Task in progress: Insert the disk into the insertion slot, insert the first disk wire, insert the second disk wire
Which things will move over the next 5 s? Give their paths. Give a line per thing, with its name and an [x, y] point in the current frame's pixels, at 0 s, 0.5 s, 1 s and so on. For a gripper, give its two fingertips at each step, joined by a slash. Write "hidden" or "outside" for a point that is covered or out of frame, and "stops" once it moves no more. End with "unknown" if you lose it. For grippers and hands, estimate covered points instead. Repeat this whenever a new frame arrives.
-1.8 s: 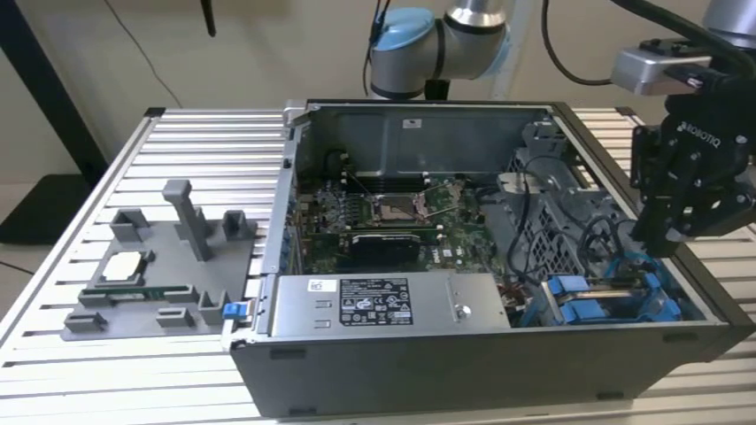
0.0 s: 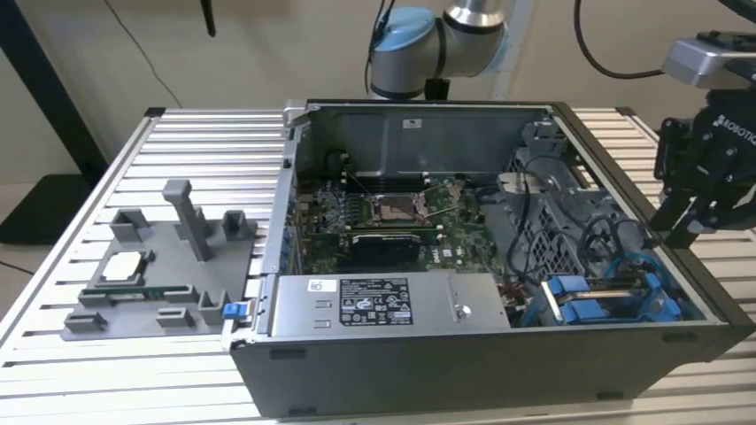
gripper: [649, 198]/[708, 257] [645, 188]/[698, 250] [648, 190]/[700, 255] [652, 198]/[706, 266] [652, 199]/[703, 269] [650, 198]/[698, 268] [648, 197]/[693, 268] [646, 195]/[687, 266] [649, 196]/[690, 268] stops

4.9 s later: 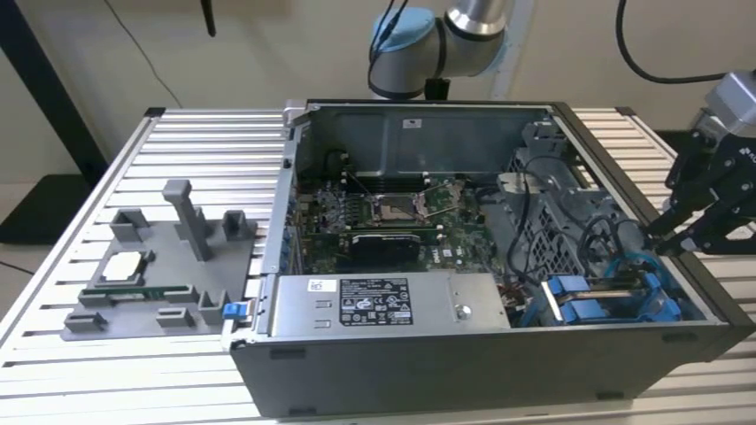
black disk power cable: [598, 231] [598, 231] [598, 230] [597, 229] [597, 228] [597, 227] [600, 225] [603, 223] [605, 221] stops
gripper: [654, 200]/[693, 273] [653, 201]/[690, 274] [652, 201]/[689, 274] [651, 196]/[684, 270] [655, 236]/[655, 236] [655, 235]/[655, 235] [660, 229]/[660, 229] [668, 218]/[668, 218] [674, 208]/[674, 208] [678, 202]/[678, 202] [680, 197]/[680, 197]

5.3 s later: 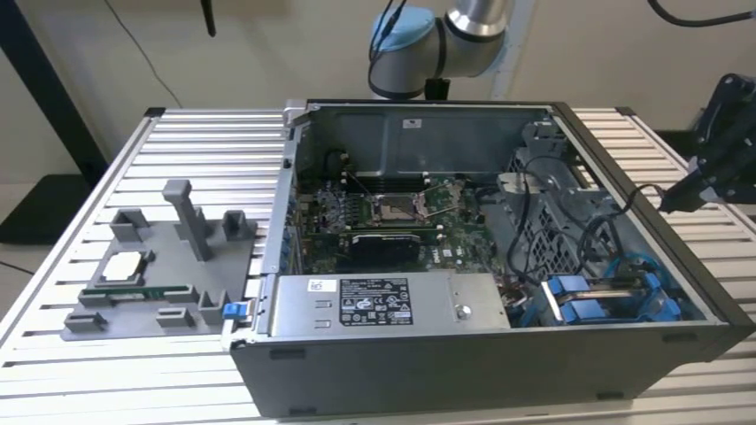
black disk power cable: [610, 215] [607, 217] [604, 218] [600, 220] [597, 221] [594, 222] [591, 224] [588, 226] [584, 231] [581, 236] [580, 239]
gripper: [680, 199]/[680, 199] [676, 205]/[676, 205] [670, 212]/[670, 212] [665, 218]/[665, 218] [661, 222]/[661, 222] [651, 224]/[651, 224] [647, 219]/[647, 219] [634, 223]/[634, 223] [615, 231]/[615, 231] [611, 236]/[611, 236] [607, 241]/[607, 241]

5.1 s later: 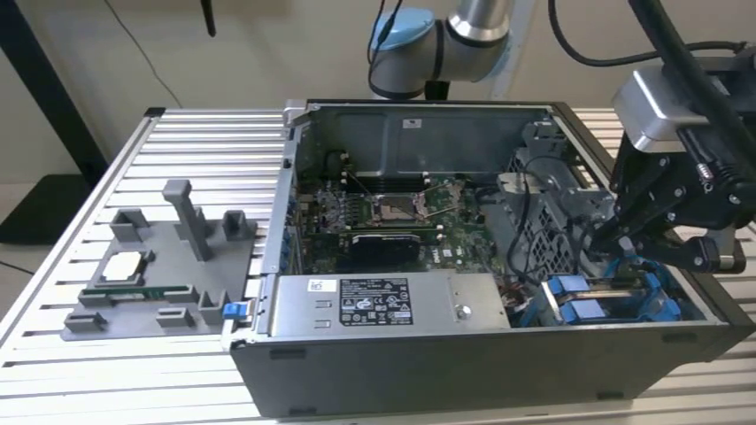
gripper: [607, 242]/[607, 242] [607, 245]/[607, 245] [605, 248]/[605, 248] [605, 249]/[605, 249] [612, 252]/[612, 252] [615, 253]/[615, 253] [612, 252]/[612, 252] [611, 252]/[611, 252] [614, 257]/[614, 257] [619, 261]/[619, 261] [621, 264]/[621, 264]

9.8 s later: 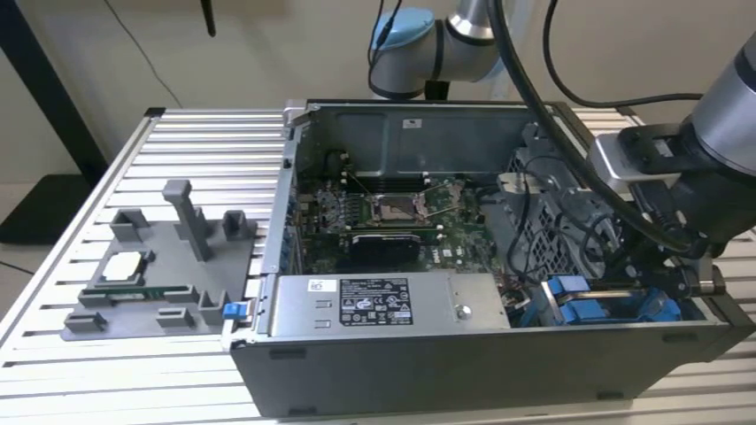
gripper: [620, 270]/[620, 270] [619, 271]/[619, 271] [619, 272]/[619, 272] [618, 272]/[618, 272] [617, 274]/[617, 274] [616, 274]/[616, 274] [612, 260]/[623, 286] [607, 232]/[638, 310] [611, 225]/[644, 303] [618, 212]/[653, 292] [625, 201]/[662, 282]

